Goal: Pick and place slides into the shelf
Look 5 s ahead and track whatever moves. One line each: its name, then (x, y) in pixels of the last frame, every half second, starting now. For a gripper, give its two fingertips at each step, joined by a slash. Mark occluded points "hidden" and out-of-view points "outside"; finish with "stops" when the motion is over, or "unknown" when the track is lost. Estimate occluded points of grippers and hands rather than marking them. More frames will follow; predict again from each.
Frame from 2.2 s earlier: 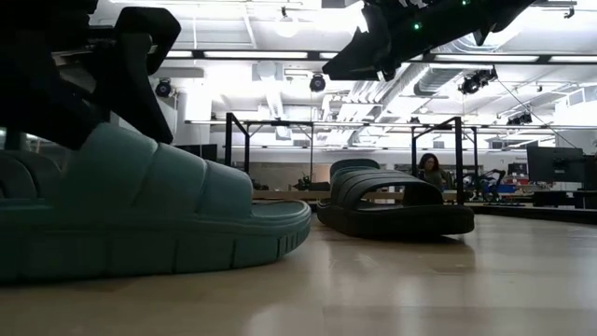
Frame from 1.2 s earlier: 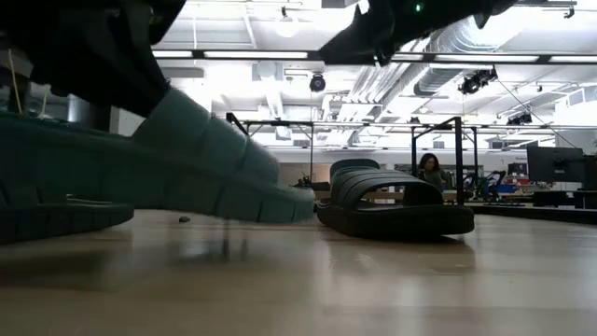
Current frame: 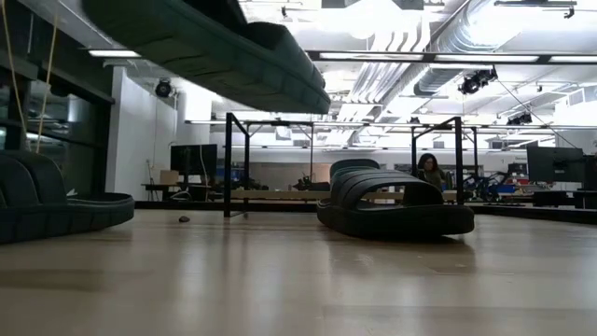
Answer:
teal slide sandal: (213, 49) (279, 8) (289, 7) (302, 5) (312, 4) (321, 4) (328, 4) (336, 15) (339, 20) (332, 15) (334, 7)
robot's left gripper: (250, 29)/(249, 31) outside outside outside outside outside outside outside outside outside outside

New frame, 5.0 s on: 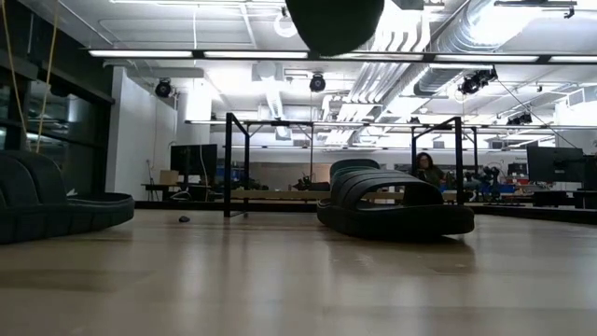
teal slide sandal: (334, 7) (337, 4) (339, 3) (336, 4) (324, 6) (309, 9) (290, 13) (298, 17) (307, 22) (315, 26) (318, 27)

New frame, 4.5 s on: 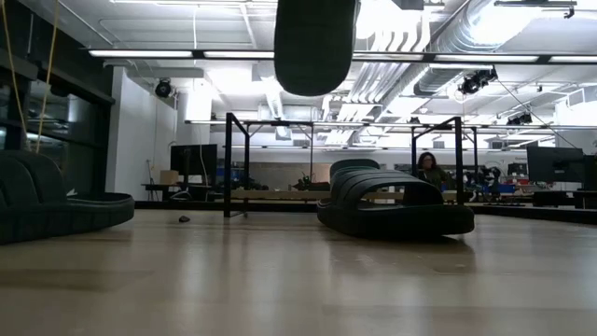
teal slide sandal: (315, 26) (318, 27) (320, 28) (329, 42) (337, 57) (346, 71) (367, 76) (383, 90) (398, 101) (408, 98) (402, 111)
robot's left gripper: outside outside outside outside outside outside outside (197, 5)/outside (197, 12)/(188, 2) (198, 13)/(189, 4) (201, 5)/outside
robot's right gripper: outside outside outside outside outside outside (363, 23)/(363, 20) (369, 39)/(368, 35) (388, 68)/(387, 64) (410, 61)/(410, 57) (396, 85)/(395, 82)

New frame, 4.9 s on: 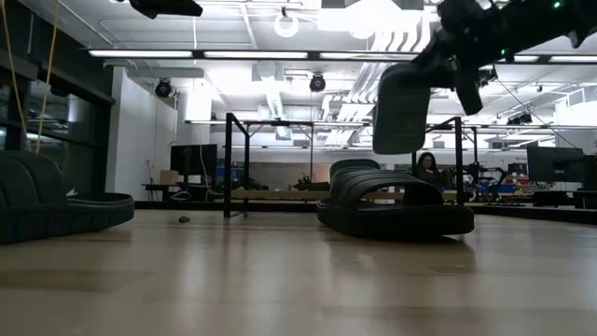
teal slide sandal: (402, 108) (404, 123) (405, 137) (407, 146) (408, 150) (408, 157) (407, 164) (409, 168) (409, 175) stops
robot's right gripper: (397, 80)/(397, 76) (395, 100)/(394, 97) (396, 109)/(396, 106) (399, 120)/(398, 118) (403, 129)/(402, 126) (399, 141)/(398, 138) (398, 154)/(397, 151) (406, 164)/(402, 158) (411, 169)/(402, 160) (390, 136)/(382, 129) (354, 88)/(355, 85)

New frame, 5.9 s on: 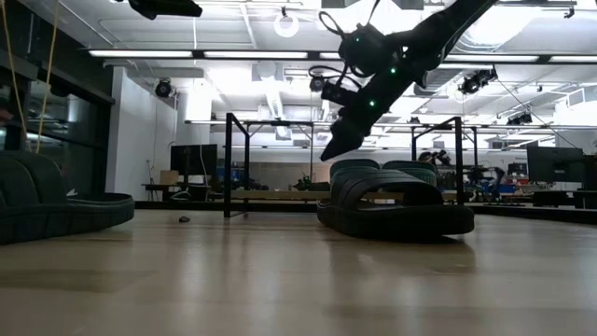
robot's right gripper: (320, 160)/(326, 152) (314, 169)/(320, 159) (326, 177)/(332, 165) (337, 175)/(343, 162) (338, 172)/(342, 160) (327, 171)/(330, 160) (327, 170)/(329, 158) (338, 177)/(341, 166) (350, 168)/(354, 156) (315, 148)/(319, 139) (326, 156)/(327, 150)

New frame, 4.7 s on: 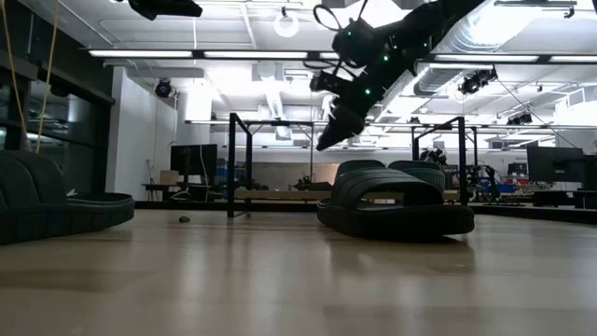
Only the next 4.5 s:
teal slide sandal: (417, 175) (421, 176) (430, 176) stops
robot's left gripper: (201, 5)/outside (202, 4)/outside (202, 4)/outside (202, 4)/outside (202, 8)/outside (199, 14)/(194, 7) (197, 19)/(193, 12) (191, 31)/(187, 22) (183, 40)/(178, 28) (183, 39)/(178, 27)
robot's right gripper: (316, 150)/(318, 143) (327, 162)/(328, 156) (347, 178)/(349, 169) (335, 166)/(337, 160) (305, 139)/(307, 137) (289, 111)/(288, 116) (292, 94)/(286, 105) (293, 82)/(289, 94) (324, 92)/(323, 100) (360, 99)/(357, 99)

